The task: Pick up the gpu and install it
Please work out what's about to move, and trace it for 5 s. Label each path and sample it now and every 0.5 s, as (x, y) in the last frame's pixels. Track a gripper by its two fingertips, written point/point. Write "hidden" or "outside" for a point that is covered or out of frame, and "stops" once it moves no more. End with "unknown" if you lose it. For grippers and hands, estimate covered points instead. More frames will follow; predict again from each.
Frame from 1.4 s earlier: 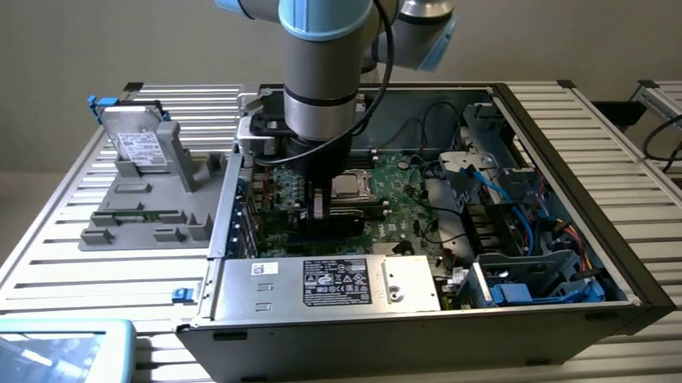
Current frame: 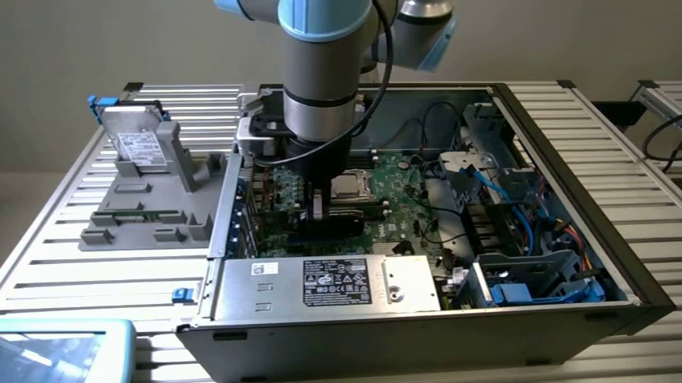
gripper: (313, 221)/(313, 231) (313, 221)/(313, 231) (313, 221)/(313, 231) (313, 222)/(313, 232) (313, 222)/(313, 232) (313, 222)/(313, 232) (313, 218)/(313, 235) (314, 211)/(315, 232) (314, 201)/(314, 222) (312, 190)/(312, 211) (310, 186)/(310, 207)

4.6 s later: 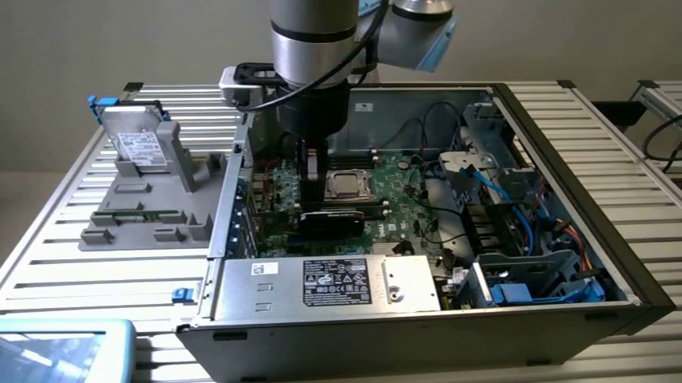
gripper: (311, 188)/(311, 209) (310, 186)/(310, 207) (310, 186)/(310, 207) (310, 187)/(310, 207) (310, 192)/(310, 202) (309, 197)/(309, 198) (308, 198)/(308, 199) (307, 202)/(307, 203) (305, 203)/(305, 204) (302, 205)/(302, 206) (302, 208)/(302, 209)

